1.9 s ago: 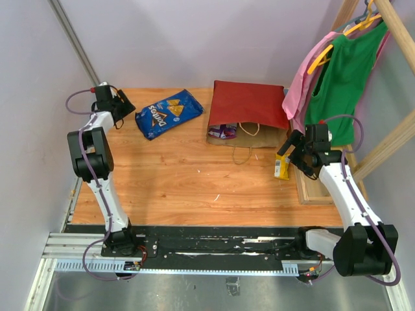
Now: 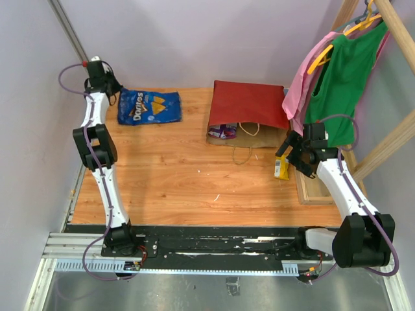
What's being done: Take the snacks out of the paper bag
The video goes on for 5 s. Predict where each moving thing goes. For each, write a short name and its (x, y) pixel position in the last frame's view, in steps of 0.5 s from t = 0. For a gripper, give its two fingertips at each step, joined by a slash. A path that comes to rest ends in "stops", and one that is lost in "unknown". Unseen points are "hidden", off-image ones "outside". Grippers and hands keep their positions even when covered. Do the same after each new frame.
blue Doritos bag: (149, 107) (139, 107) (130, 107) stops
robot's left gripper: (120, 87)/(120, 87) (106, 103)/(120, 93) (161, 106)/(179, 102) (213, 159)/(230, 163) (228, 157)/(244, 161) (205, 140)/(219, 142) (184, 140)/(198, 141) (181, 147)/(196, 148) (178, 148)/(193, 150) (175, 150)/(191, 151) (174, 149)/(190, 151)
robot's right gripper: (278, 155)/(297, 168) (277, 155)/(296, 168) (276, 148)/(296, 160) (268, 151)/(286, 160) (267, 155)/(285, 163) (239, 169)/(256, 176) (224, 139)/(226, 150) (229, 131)/(229, 142) (230, 133)/(231, 143) stops

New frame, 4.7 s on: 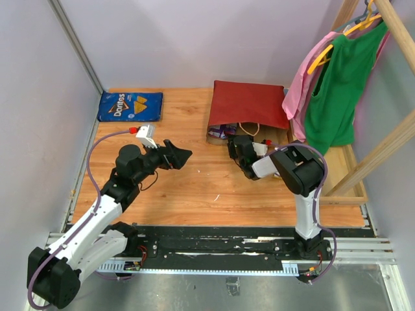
purple snack packet: (222, 130) (222, 130) (222, 130) (222, 134) (227, 142) (230, 146) (231, 146) (231, 146) (231, 146) (231, 146) (222, 150)
robot's left gripper: (175, 149)/(191, 151) (174, 149)/(190, 151) (173, 152)/(189, 153) (170, 148)/(186, 146) (193, 131)/(204, 135) (229, 141)/(235, 162) (202, 161)/(219, 170) (206, 164)/(222, 166) (211, 160)/(221, 158) (217, 159)/(220, 158) (216, 156)/(216, 156)
robot's right gripper: (228, 135)/(229, 143) (231, 136)/(231, 139) (232, 138)/(232, 139) (229, 140)/(229, 140) (230, 136)/(230, 136) (240, 145)/(252, 148) (260, 153)/(278, 158) (258, 156)/(276, 161) (259, 159)/(276, 163) (256, 160)/(273, 164) (252, 155)/(268, 158)

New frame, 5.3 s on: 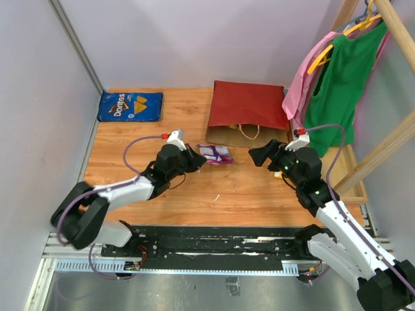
purple snack packet: (215, 154) (175, 153) (160, 125) (171, 132) (173, 133) (170, 133) (169, 132) (170, 127) (173, 122) (173, 127) (174, 127)
robot's left gripper: (205, 158)/(205, 158) (173, 140)/(173, 140) (160, 115)/(160, 115) (171, 119)/(171, 119) (169, 123)/(169, 123) (171, 129)/(171, 129) (170, 126)/(170, 126) (168, 108)/(168, 108) (168, 109)/(168, 109) (171, 97)/(190, 104) (167, 106)/(169, 106)
robot's right gripper: (250, 150)/(267, 153) (264, 151)/(283, 151) (256, 156)/(275, 156) (249, 152)/(269, 152) (249, 147)/(270, 147) (257, 149)/(279, 149) (256, 153)/(278, 153) (256, 153)/(278, 153) (255, 157)/(277, 156) (251, 160)/(272, 159) (251, 164)/(271, 163)

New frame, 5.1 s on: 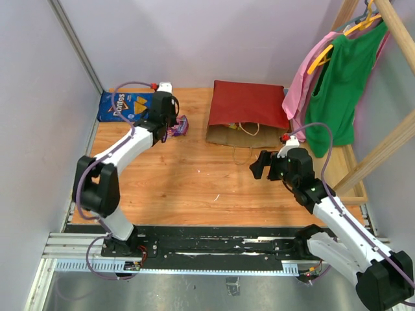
purple snack packet: (174, 127) (174, 127) (180, 126) (185, 126) (178, 129) (177, 129) (178, 128) (183, 118) (177, 106) (175, 100) (176, 100)
robot's left gripper: (171, 116)/(171, 116) (178, 127)/(178, 127) (186, 125)/(186, 125) (184, 125)/(191, 124) (157, 127)/(174, 123) (158, 134)/(165, 130) (167, 132)/(167, 132) (177, 120)/(177, 120) (167, 106)/(167, 106) (159, 100)/(170, 96) (150, 94)/(167, 89)
robot's right gripper: (251, 166)/(271, 165) (254, 171)/(275, 169) (254, 174)/(274, 173) (254, 174)/(274, 173) (252, 176)/(272, 175) stops

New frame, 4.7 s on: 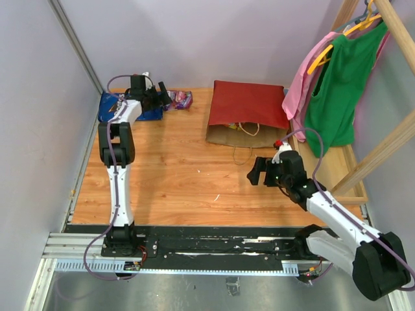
robot's left gripper: (157, 106)/(172, 101) (154, 84)/(173, 83) (198, 140)/(214, 145) (217, 164)/(231, 166) (231, 154)/(244, 156) (232, 142)/(249, 146) (231, 134)/(249, 141) (229, 139)/(244, 152) (239, 145)/(253, 149) (253, 150)/(259, 147) (248, 136)/(248, 128)
robot's right gripper: (248, 175)/(268, 175) (251, 174)/(270, 174) (259, 161)/(281, 158) (242, 134)/(261, 124) (245, 132)/(247, 131) (244, 123)/(245, 122) (246, 120)/(247, 119) (244, 119)/(246, 118) (243, 118)/(245, 117) (245, 117)/(247, 116) (247, 117)/(249, 116)

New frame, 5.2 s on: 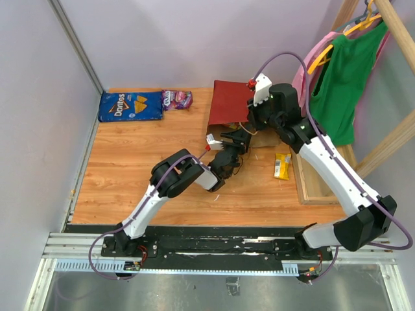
robot's left gripper: (251, 133)/(250, 125) (249, 137)/(249, 127) (242, 133)/(244, 122) (242, 131)/(245, 119) (239, 134)/(243, 124) (242, 131)/(246, 121) (240, 132)/(244, 121) (240, 127)/(243, 119) (240, 124)/(240, 124) (234, 129)/(234, 129) (234, 136)/(234, 136)

